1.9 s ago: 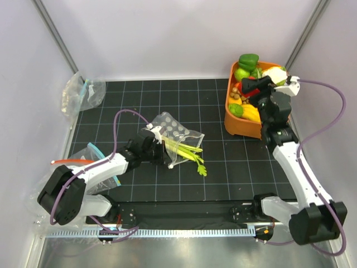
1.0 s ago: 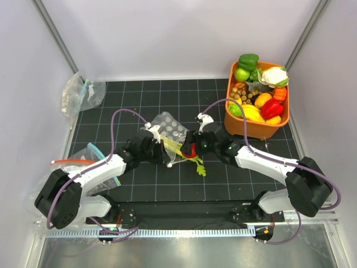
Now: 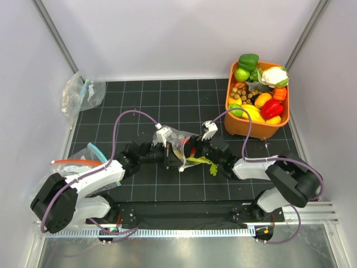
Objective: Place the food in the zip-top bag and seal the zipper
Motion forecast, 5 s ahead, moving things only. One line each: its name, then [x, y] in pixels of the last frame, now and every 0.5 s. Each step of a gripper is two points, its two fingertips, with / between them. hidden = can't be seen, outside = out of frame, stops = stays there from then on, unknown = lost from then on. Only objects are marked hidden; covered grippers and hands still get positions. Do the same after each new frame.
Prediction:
clear polka-dot zip-top bag: [176, 146] [175, 147] [175, 145] [175, 144] [175, 144] [175, 144] [175, 144] [175, 144] [174, 144] [172, 143] [169, 141]
celery stalk: [191, 158] [188, 156] [185, 157] [184, 157] [184, 157] [184, 157] [184, 157] [184, 157] [183, 157] [182, 157] [180, 156]
red-orange apple: [187, 147] [181, 143] [178, 142] [176, 140] [175, 139] stops
red bell pepper: [272, 109] [272, 109] [272, 109] [272, 109] [272, 109] hidden hidden hidden hidden hidden [186, 143]
robot's left gripper: [183, 164]/[183, 164] [180, 160]/[180, 160] [175, 157]/[175, 157] [174, 159]/[174, 159] stops
robot's right gripper: [179, 147]/[190, 144] [183, 140]/[198, 137] [194, 142]/[197, 142] [214, 123]/[222, 124] [240, 101]/[258, 112] [255, 90]/[271, 102] [266, 100]/[280, 112] [268, 100]/[278, 110] [259, 90]/[270, 100] [198, 132]/[209, 133] [183, 146]/[195, 143]

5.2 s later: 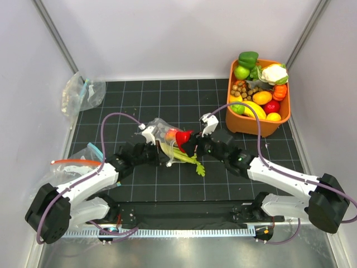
clear polka-dot zip-top bag: [168, 141] [162, 136] [162, 137] [167, 146] [170, 151] [168, 149] [167, 148] [168, 148] [164, 148] stops
celery stalk: [179, 155] [169, 150] [170, 151] [177, 158] [180, 160] [177, 159] [176, 158] [176, 158] [176, 156] stops
red-orange apple: [173, 136] [170, 132] [171, 133] [168, 143] [166, 147] [161, 144] [159, 143] [159, 143] [155, 141] stops
red bell pepper: [185, 141] [179, 149] [178, 153] [182, 152] [180, 151] [177, 146] [177, 146] [178, 146] [169, 142] stops
robot's left gripper: [169, 158]/[169, 158] [161, 152]/[161, 152] [163, 154]/[163, 154] [174, 158]/[174, 158] [177, 161]/[177, 161] [170, 157]/[170, 157] [170, 158]/[170, 158] [170, 158]/[170, 158] [176, 163]/[176, 163] [174, 161]/[174, 161] [173, 159]/[173, 159]
robot's right gripper: [182, 146]/[193, 141] [176, 153]/[186, 147] [175, 158]/[185, 152] [175, 155]/[185, 148] [171, 158]/[181, 150] [176, 153]/[184, 148] [182, 148]/[184, 147] [198, 142]/[198, 142] [174, 150]/[174, 150] [177, 149]/[184, 146] [175, 158]/[184, 154]

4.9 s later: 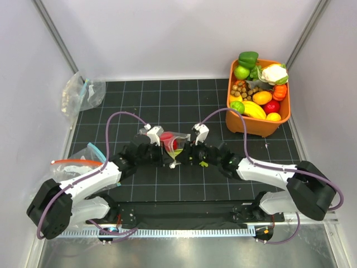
celery stalk: [175, 154] [174, 154] [174, 154] [173, 152] [172, 153] [172, 154] [171, 155] [169, 156] [167, 155] [166, 152] [163, 150]
red-orange apple: [154, 140] [153, 140] [153, 140] [154, 139] [154, 139] [154, 140] [153, 140] [151, 140] [149, 140] [149, 140] [146, 138]
red bell pepper: [167, 141] [167, 140] [166, 140] [167, 139] [168, 140] [169, 140] [168, 140] [166, 140] [164, 139] [163, 138] [160, 136]
robot's left gripper: [173, 159]/[173, 159] [172, 161]/[172, 161] [170, 159]/[172, 159] [164, 153]/[174, 158] [171, 159]/[180, 170] [173, 153]/[179, 163] [178, 160]/[178, 160] [174, 158]/[174, 158] [172, 155]/[172, 155] [175, 154]/[175, 154] [170, 150]/[170, 150]
robot's right gripper: [176, 158]/[185, 154] [170, 163]/[176, 159] [175, 159]/[175, 159] [180, 155]/[180, 155] [180, 157]/[180, 157] [181, 158]/[181, 158] [181, 156]/[185, 155] [181, 151]/[190, 150] [179, 153]/[187, 157] stops

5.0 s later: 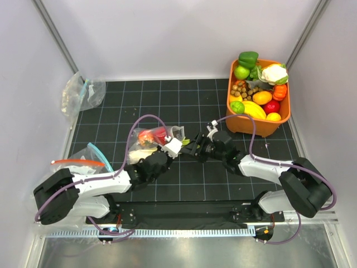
clear polka-dot zip-top bag: [156, 145] [157, 144] [158, 143] [159, 143] [160, 144] [162, 146] [163, 147] [165, 147] [166, 147] [165, 147] [166, 150]
celery stalk: [163, 150] [165, 149] [165, 149] [166, 149] [167, 149] [170, 151] [171, 152] [174, 151] [175, 151] [172, 152] [172, 155]
red-orange apple: [146, 138] [147, 138] [148, 139] [148, 139] [149, 140] [152, 140] [153, 141] [155, 140] [156, 140] [155, 140] [157, 146]
red bell pepper: [160, 136] [162, 135] [162, 135] [163, 135] [164, 136] [167, 137] [168, 137] [171, 136] [172, 137] [171, 137] [173, 143]
robot's left gripper: [170, 150]/[170, 150] [176, 152]/[176, 152] [175, 150]/[175, 150] [176, 151]/[176, 151] [179, 153]/[179, 153] [181, 156]/[185, 162] [183, 160]/[183, 160] [184, 156]/[184, 156] [182, 155]/[187, 163] [180, 154]/[181, 155] [184, 158]/[184, 158]
robot's right gripper: [180, 151]/[185, 155] [178, 151]/[183, 155] [178, 152]/[181, 156] [179, 154]/[180, 155] [182, 152]/[183, 153] [187, 152]/[188, 153] [187, 155]/[188, 156] [190, 152]/[190, 153] stops

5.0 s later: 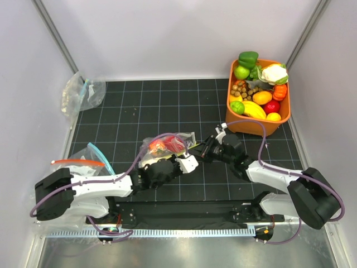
clear polka-dot zip-top bag: [166, 150] [166, 149] [168, 151] [172, 152] [173, 152] [174, 152] stops
celery stalk: [172, 155] [175, 154] [178, 155] [183, 157] [184, 157] [184, 157] [186, 155] stops
red-orange apple: [157, 147] [156, 149] [156, 148] [161, 149] [162, 149] [163, 149] stops
red bell pepper: [173, 143] [172, 142] [172, 142] [177, 143] [178, 143] [180, 143] stops
robot's left gripper: [184, 158]/[184, 158] [181, 160]/[183, 163] [186, 160]/[189, 166] [193, 161]/[194, 165] [199, 159]/[200, 162] [202, 158]/[202, 158] [208, 174]/[208, 174] [203, 162]/[206, 171] [200, 156]/[200, 156] [202, 161]/[202, 161] [199, 154]/[203, 162]
robot's right gripper: [188, 151]/[189, 152] [192, 150]/[193, 151] [196, 153]/[197, 154] [200, 157]/[201, 158] [200, 156]/[201, 157] [202, 155]/[203, 156] [206, 152]/[207, 154] [204, 153]/[205, 154] stops

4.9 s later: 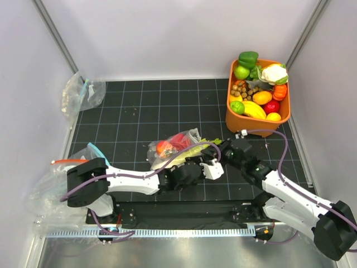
celery stalk: [185, 155] [187, 152] [187, 152] [185, 153] [182, 155] [181, 156] [179, 159] [179, 161] [181, 161] [185, 159] [188, 155]
red-orange apple: [164, 149] [166, 146] [166, 146] [166, 146] [165, 146] [165, 147] [164, 148] [164, 151] [164, 155] stops
red bell pepper: [180, 142] [183, 141] [183, 141] [183, 141] [182, 142] [182, 143] [181, 145] stops
robot's left gripper: [200, 155]/[203, 164] [192, 148]/[198, 160] [192, 149]/[197, 161] [193, 150]/[197, 160] [198, 151]/[199, 161] [196, 153]/[196, 153] [195, 161]/[195, 161] [194, 163]/[194, 163] [196, 166]/[196, 166] [190, 167]/[190, 167] [189, 162]/[189, 162]
robot's right gripper: [202, 152]/[203, 153] [201, 152]/[202, 153] [201, 152]/[201, 153] [200, 152]/[201, 154] [199, 153]/[200, 154] [199, 153]/[200, 154] [196, 157]/[196, 158] [195, 157]/[196, 158] [198, 155]/[199, 156] [199, 154]/[199, 155] [202, 148]/[202, 149]

